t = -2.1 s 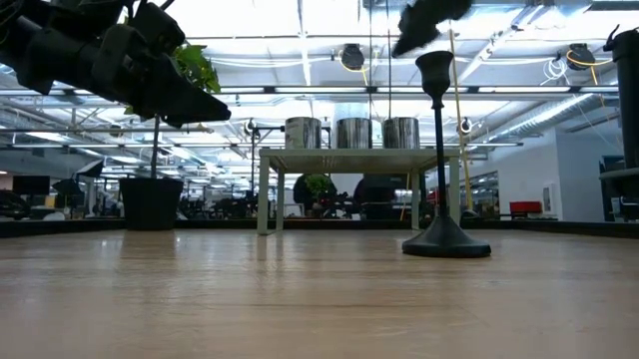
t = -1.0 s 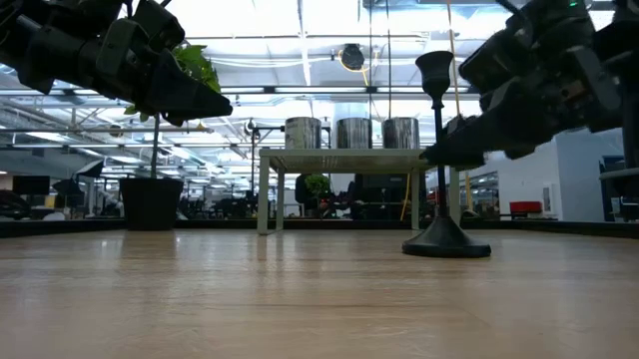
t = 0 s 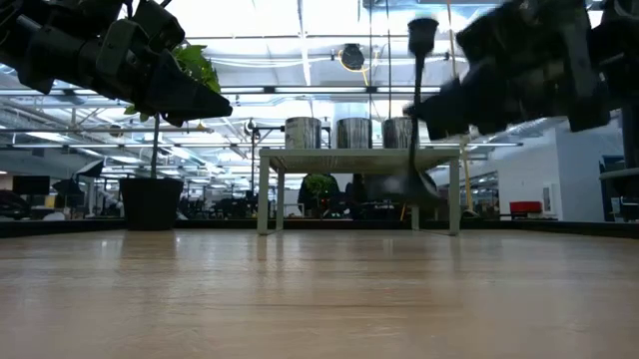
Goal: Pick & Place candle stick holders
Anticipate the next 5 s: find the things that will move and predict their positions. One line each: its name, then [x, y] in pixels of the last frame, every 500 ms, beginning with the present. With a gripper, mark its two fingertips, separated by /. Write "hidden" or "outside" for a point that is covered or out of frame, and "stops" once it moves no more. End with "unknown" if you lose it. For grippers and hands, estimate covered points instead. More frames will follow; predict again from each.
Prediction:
black candlestick holder: [412, 115] [385, 69] [391, 74] [408, 103] stops
robot's left gripper: [232, 110]/[227, 104] [232, 109]/[227, 104] [232, 109]/[227, 104] [231, 110]/[227, 104] [231, 109]/[227, 104] [231, 109]/[227, 104] [231, 110]/[227, 104] [231, 109]/[227, 103] [234, 100]/[230, 94] [240, 73]/[235, 69] [242, 49]/[238, 49]
robot's right gripper: [410, 107]/[409, 108] [371, 48]/[371, 48] [390, 82]/[390, 82] [403, 106]/[404, 106] [404, 111]/[408, 112] [410, 104]/[420, 107] [440, 75]/[438, 88] [525, 52]/[494, 80] [620, 19]/[546, 59] outside/[602, 4] outside

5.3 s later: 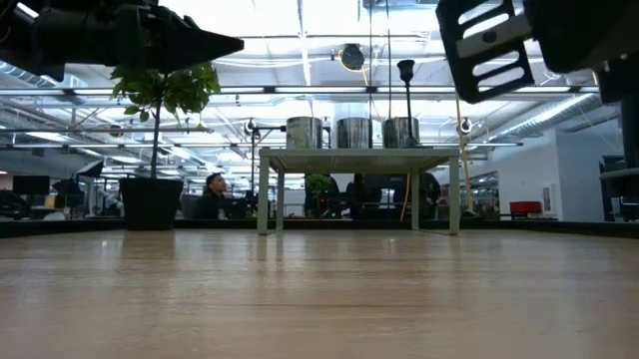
black candlestick holder: hidden hidden hidden [353, 35] [350, 58] [348, 86] [357, 103] stops
robot's right gripper: outside outside outside outside [336, 8]/[336, 9] [345, 77]/[346, 78] [352, 95]/[353, 95] [350, 96]/[356, 97] [353, 90]/[364, 90] [347, 77]/[358, 78] [351, 67]/[362, 67]

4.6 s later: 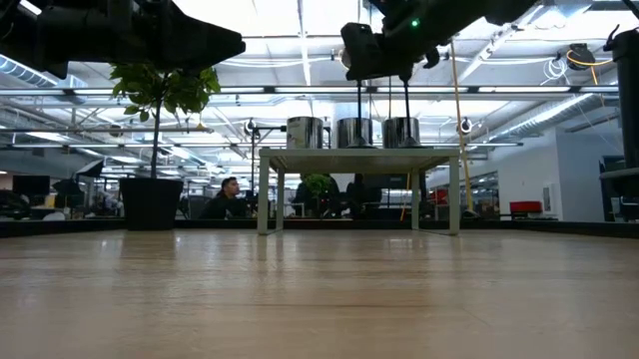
robot's left gripper: [244, 44]/[239, 37] [243, 44]/[238, 37] [185, 32]/[160, 19] outside outside outside outside outside outside outside outside

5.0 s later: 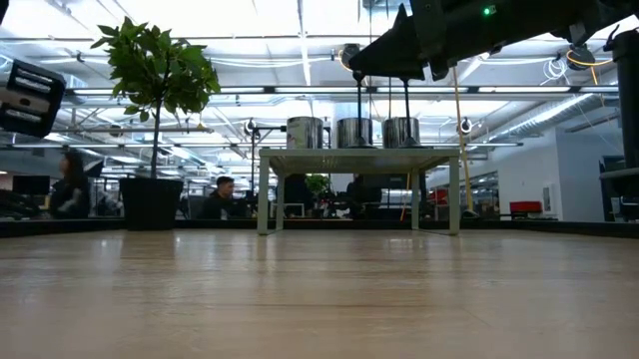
black candlestick holder: hidden hidden [221, 44] [281, 54] [301, 101] stops
robot's left gripper: outside [62, 14]/[56, 11] [237, 14]/[236, 13] [300, 50]/[300, 50] [310, 106]/[311, 106] [308, 112]/[309, 111] [300, 118]/[305, 115] [278, 95]/[280, 93] [236, 42]/[236, 42] [186, 54]/[186, 54] [175, 65]/[174, 64]
robot's right gripper: [357, 67]/[363, 72] [357, 67]/[363, 72] [362, 82]/[368, 85] [362, 82]/[368, 85] [368, 96]/[373, 98] [368, 96]/[373, 98] [368, 96]/[373, 98] [368, 96]/[373, 98] [394, 57]/[394, 57] [447, 44]/[447, 44] [486, 61]/[486, 61]

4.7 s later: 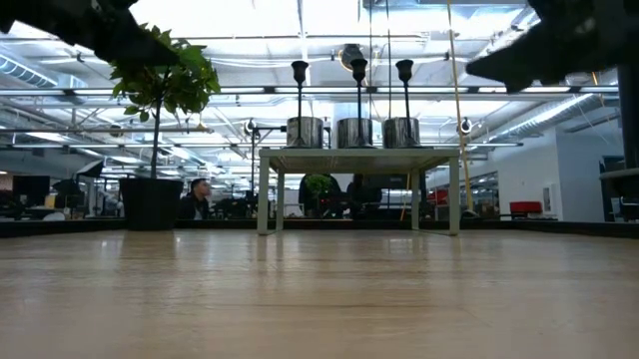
robot's left gripper: [180, 61]/[179, 60] [172, 78]/[172, 78] [170, 88]/[170, 88] [170, 91]/[170, 91] [170, 97]/[170, 97] [170, 106]/[169, 105] stops
robot's right gripper: [467, 61]/[467, 61] [490, 73]/[490, 73] [491, 86]/[491, 86] [498, 83]/[498, 83] [506, 89]/[506, 89] [505, 89]/[505, 89] [505, 89]/[505, 89] [505, 102]/[505, 102] stops

